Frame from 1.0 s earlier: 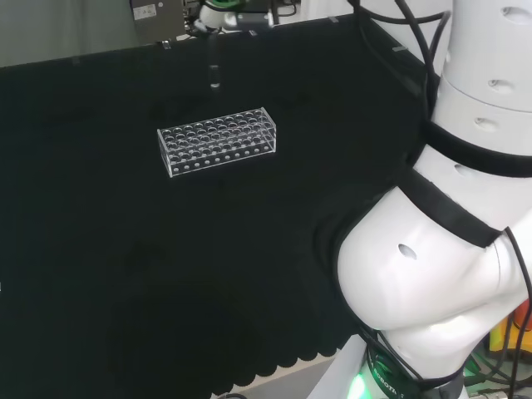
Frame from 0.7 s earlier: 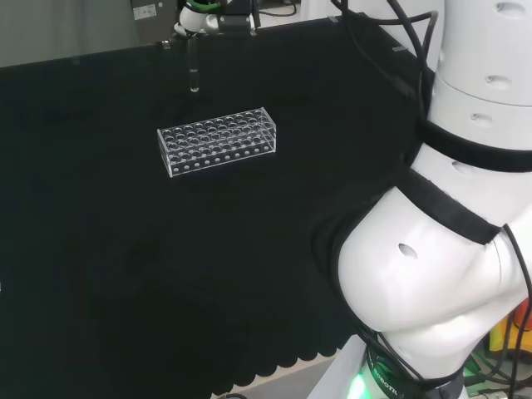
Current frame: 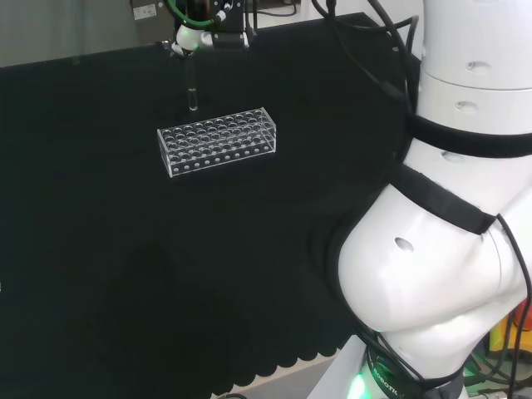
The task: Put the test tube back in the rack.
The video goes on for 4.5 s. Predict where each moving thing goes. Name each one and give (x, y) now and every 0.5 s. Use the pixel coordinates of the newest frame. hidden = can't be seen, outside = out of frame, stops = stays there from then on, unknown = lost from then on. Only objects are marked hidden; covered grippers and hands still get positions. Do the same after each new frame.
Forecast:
clear test tube: (191, 81) (194, 91) (196, 99) (198, 106) (200, 109) (201, 115) (201, 124) (202, 132) stops
robot's hand: (181, 50) (185, 64) (186, 73) (189, 80) (191, 82) (191, 90) (192, 97) (196, 108) (193, 109) (192, 89)

